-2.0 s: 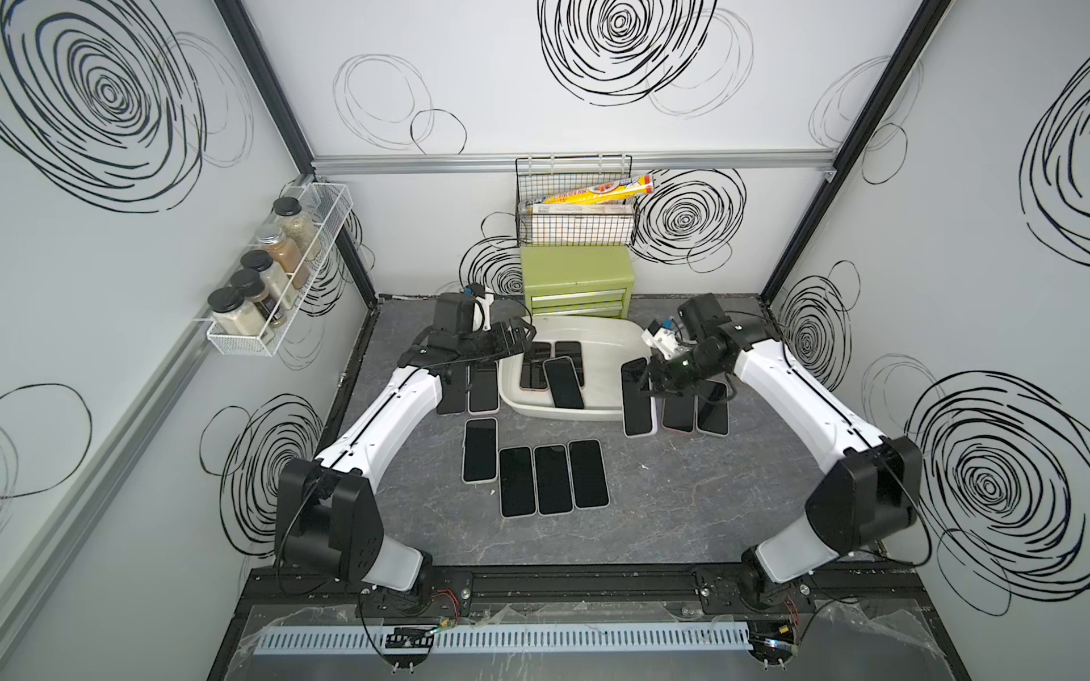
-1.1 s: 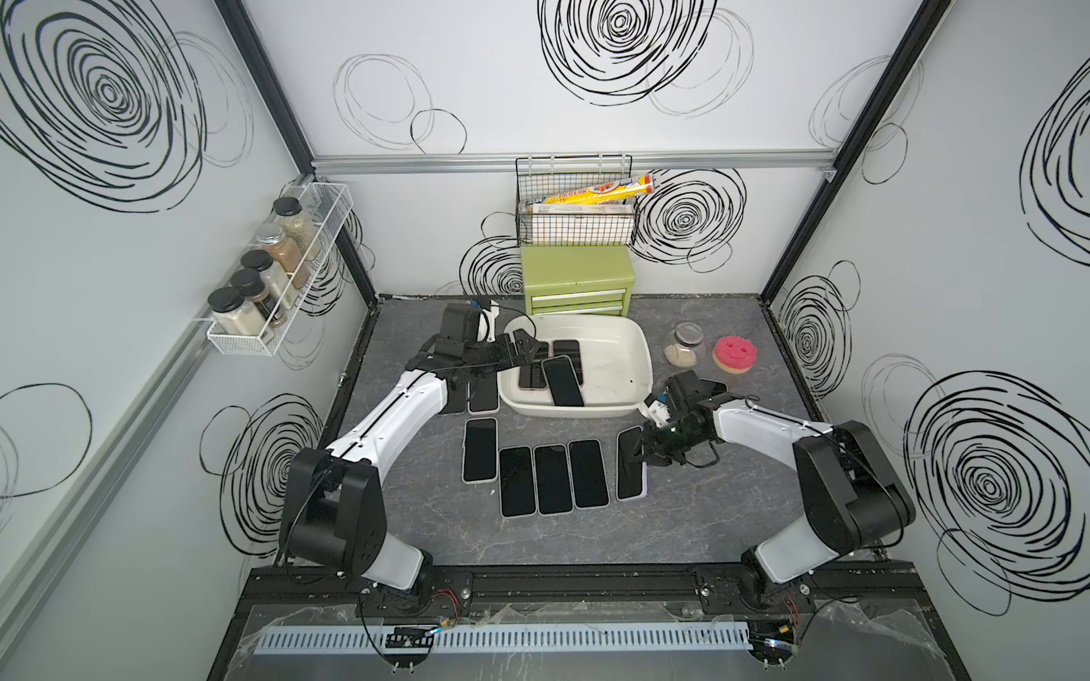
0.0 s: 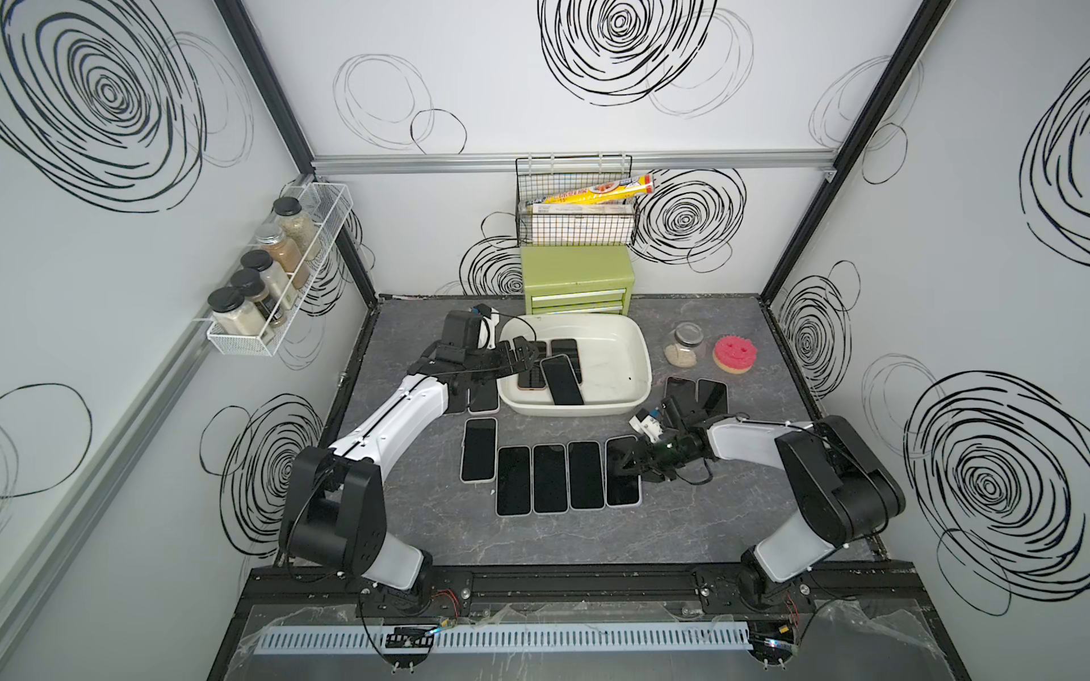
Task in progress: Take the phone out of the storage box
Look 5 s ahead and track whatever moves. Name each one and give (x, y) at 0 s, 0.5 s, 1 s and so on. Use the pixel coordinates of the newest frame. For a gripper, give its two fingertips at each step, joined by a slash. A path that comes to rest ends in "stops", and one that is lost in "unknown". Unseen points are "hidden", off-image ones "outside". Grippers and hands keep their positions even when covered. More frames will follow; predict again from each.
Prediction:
robot's left gripper: (504, 363)/(538, 353) (508, 364)/(543, 356) (526, 363)/(563, 355) (533, 371)/(570, 365) (541, 372)/(578, 367) (540, 376)/(577, 370) (540, 378)/(572, 371) (541, 376)/(571, 368) (546, 350)/(570, 342) (540, 375)/(577, 368) (545, 381)/(582, 376)
robot's right gripper: (616, 473)/(624, 478) (611, 470)/(631, 478) (634, 457)/(670, 465) (626, 386)/(661, 392) (621, 393)/(655, 397) (619, 396)/(652, 397) (619, 396)/(650, 396) (611, 394)/(640, 395) (583, 373)/(604, 379) (588, 373)/(612, 378) (593, 369)/(617, 374)

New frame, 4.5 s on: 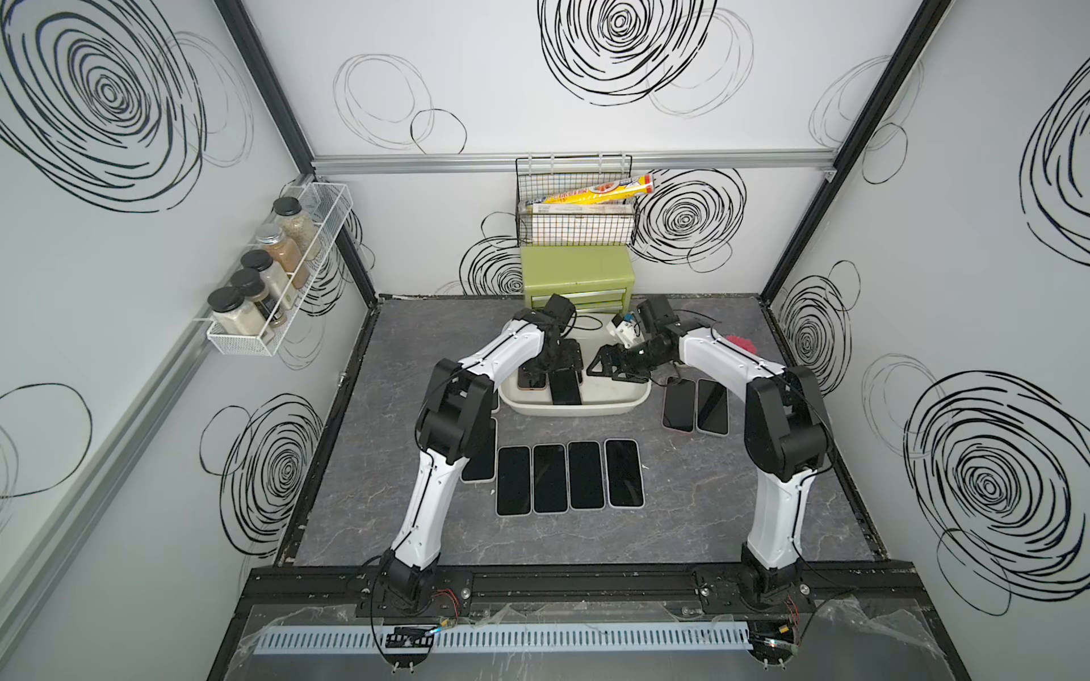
phone with light blue back: (564, 380) (564, 380) (564, 380) (566, 380) (568, 380) (571, 380) (571, 380) (571, 380) (573, 380) (578, 376) (584, 368)
robot's left gripper: (540, 375)/(577, 368) (545, 381)/(582, 376) (549, 379)/(577, 376) (553, 366)/(573, 363) (535, 364)/(572, 356) (469, 349)/(505, 328) (469, 367)/(505, 347) (469, 369)/(505, 350) (467, 371)/(503, 352) (469, 373)/(505, 354) (507, 381)/(539, 363)
robot's right gripper: (588, 373)/(612, 378) (593, 369)/(617, 374) (595, 372)/(619, 375) (590, 380)/(611, 386) (584, 364)/(609, 370) (551, 373)/(585, 366) (557, 377)/(593, 369) (553, 381)/(588, 374) (556, 381)/(583, 375) (563, 375)/(591, 369) (572, 355)/(599, 356)

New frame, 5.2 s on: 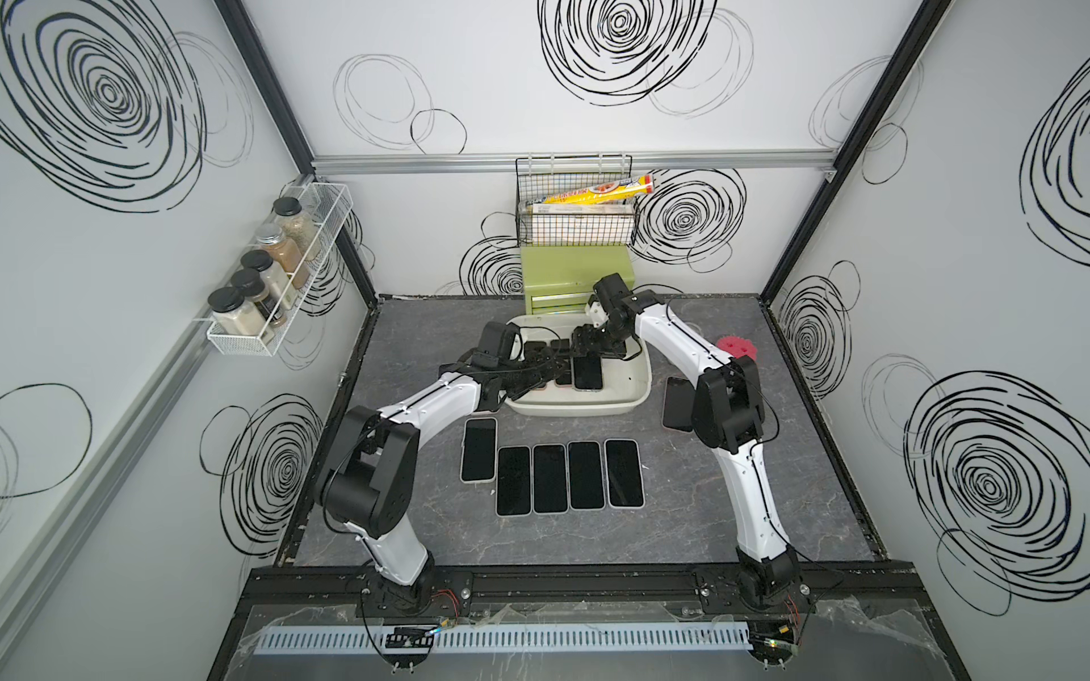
phone with light blue back: (586, 364) (585, 371) (587, 377) (595, 380) (596, 380) (596, 380) (604, 380) (595, 351) (581, 309) (586, 289) (585, 285)
robot's left gripper: (537, 382)/(566, 366) (559, 383)/(585, 370) (569, 369)/(585, 360) (544, 370)/(571, 354) (510, 379)/(539, 360) (502, 378)/(531, 359) (502, 379)/(531, 360) (526, 378)/(549, 361) (546, 337)/(552, 321) (555, 320)/(547, 305) (582, 313)/(570, 298)
robot's right gripper: (571, 354)/(598, 356) (564, 350)/(588, 354) (571, 342)/(578, 344) (574, 349)/(609, 353) (578, 391)/(615, 384) (580, 387)/(614, 378) (592, 379)/(620, 374) (579, 339)/(603, 344) (574, 296)/(573, 314) (591, 271)/(573, 289) (589, 269)/(569, 287)

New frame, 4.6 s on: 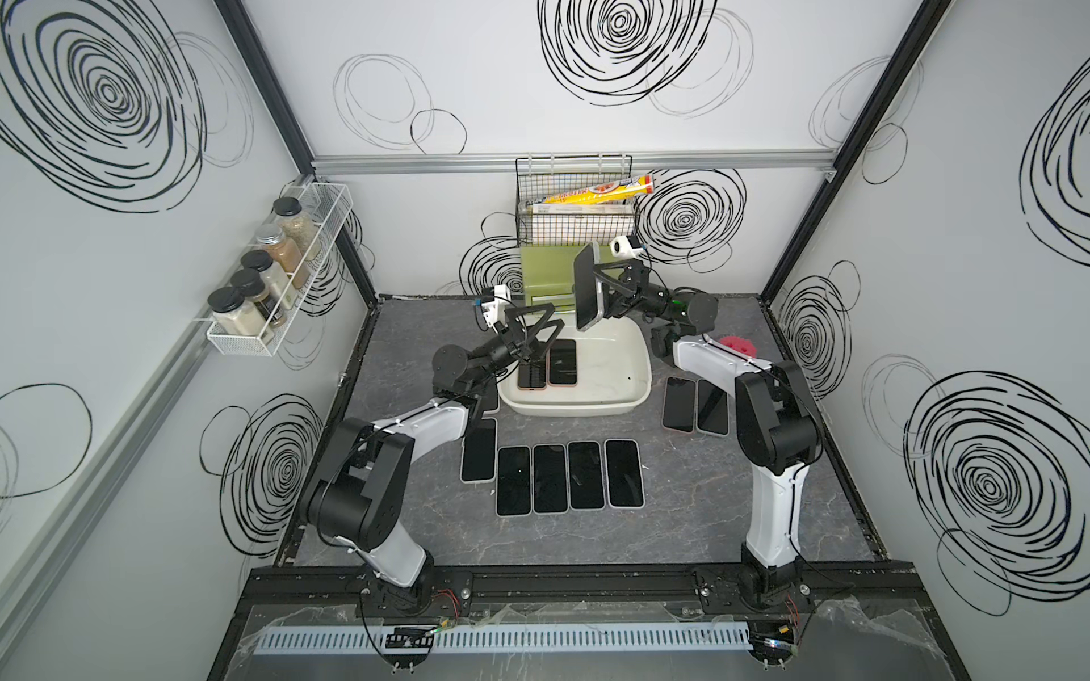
phone with light blue back: (588, 286) (584, 285) (580, 283) (578, 280) (577, 273) (577, 266) (577, 261) (561, 266) (605, 339) (637, 418) (664, 473)
robot's left gripper: (563, 322)/(554, 307) (585, 313)/(573, 299) (587, 314)/(576, 300) (585, 302)/(576, 293) (579, 289)/(573, 284) (577, 280)/(572, 275) (574, 276)/(570, 271) (554, 272)/(550, 269) (607, 373)/(609, 370) (632, 464)/(637, 462) (665, 476)/(670, 472)
robot's right gripper: (592, 268)/(574, 287) (589, 268)/(569, 287) (587, 266)/(567, 285) (584, 264)/(563, 282) (587, 254)/(563, 272) (589, 246)/(563, 262) (589, 244)/(557, 265) (619, 240)/(593, 265) (670, 218)/(677, 247) (704, 243)/(723, 270) (700, 250)/(720, 274)

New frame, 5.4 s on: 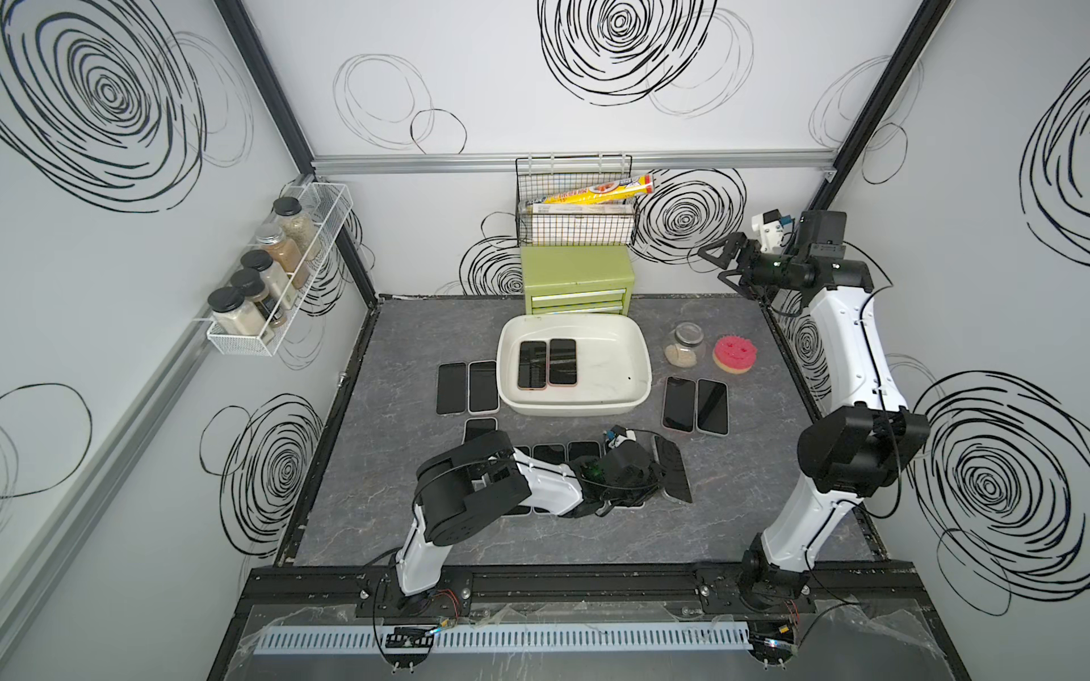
black phone with dark red rim: (533, 364) (533, 364) (533, 364) (533, 364) (535, 366) (538, 368) (541, 371) (548, 374) stops
robot's left gripper: (667, 477)/(672, 474) (654, 489)/(674, 472) (615, 401)/(647, 375) (454, 376)/(488, 348) (458, 394)/(494, 370) (464, 377)/(499, 354) stops
robot's right gripper: (699, 251)/(718, 275) (696, 259)/(715, 283) (653, 273)/(683, 290) (560, 323)/(595, 328) (546, 352)/(581, 350) (547, 373)/(582, 365) (562, 377)/(598, 369) (574, 375)/(610, 368) stops

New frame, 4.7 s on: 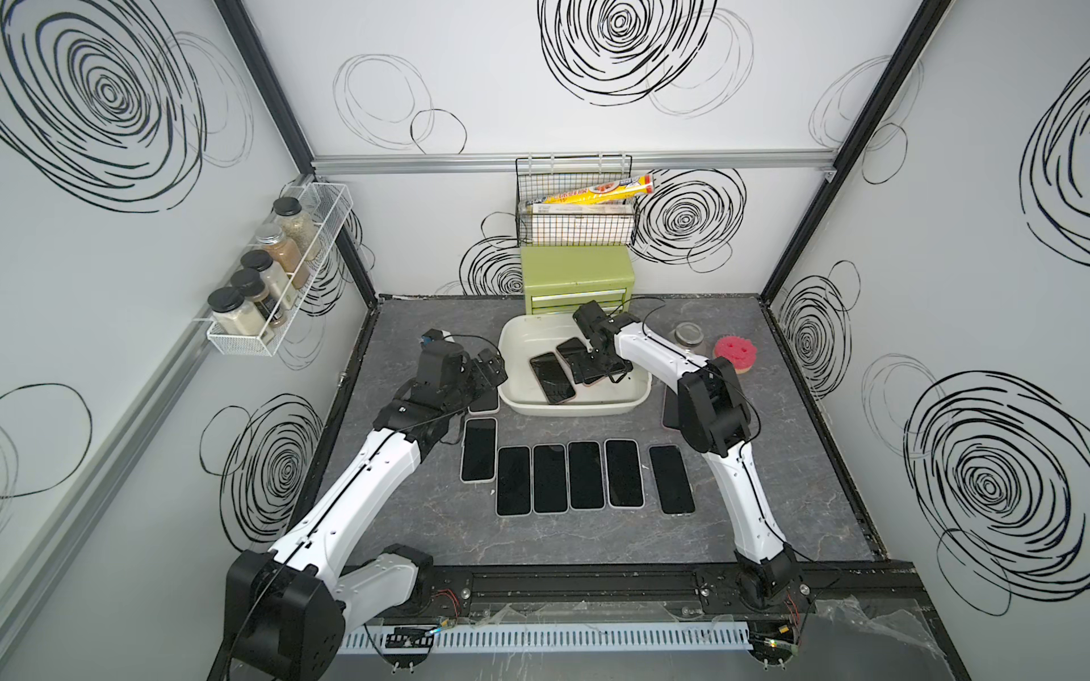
black phone with pink rim: (579, 361) (579, 361) (582, 361) (591, 363) (591, 363) (591, 363) (591, 362) (586, 331) (589, 343) (593, 350) (589, 356)
robot's left gripper: (467, 383)/(501, 360) (467, 384)/(501, 361) (467, 386)/(501, 363) (492, 381)/(522, 360) (498, 385)/(528, 365) (491, 391)/(521, 371) (496, 390)/(525, 372) (532, 378)/(558, 365) (550, 364)/(568, 347) (549, 352)/(559, 326) (561, 350)/(570, 325)
robot's right gripper: (580, 377)/(616, 369) (569, 371)/(602, 358) (577, 370)/(595, 362) (586, 369)/(598, 366) (580, 374)/(613, 360) (579, 377)/(608, 360) (582, 372)/(606, 362) (573, 337)/(600, 334) (576, 350)/(604, 349) (582, 354)/(610, 351) (574, 362)/(602, 357)

